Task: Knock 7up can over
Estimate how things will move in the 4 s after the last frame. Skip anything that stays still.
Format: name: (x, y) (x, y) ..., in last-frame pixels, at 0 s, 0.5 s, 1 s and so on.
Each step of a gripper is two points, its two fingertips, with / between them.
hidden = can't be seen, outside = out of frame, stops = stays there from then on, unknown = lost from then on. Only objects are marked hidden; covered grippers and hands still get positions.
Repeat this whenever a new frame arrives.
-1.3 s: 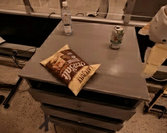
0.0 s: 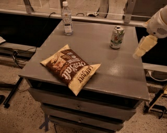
green and silver 7up can: (117, 37) (117, 37) (117, 37) (113, 38) (109, 38) (95, 44) (93, 50) (96, 54) (94, 51)
robot gripper with yellow fingers: (136, 57)/(135, 54) (127, 54)/(126, 51) (117, 50)/(117, 48) (110, 48)/(109, 46) (102, 46)/(102, 44) (99, 43)/(98, 41) (102, 42)/(101, 39) (114, 41)/(113, 38) (132, 39)/(131, 37)

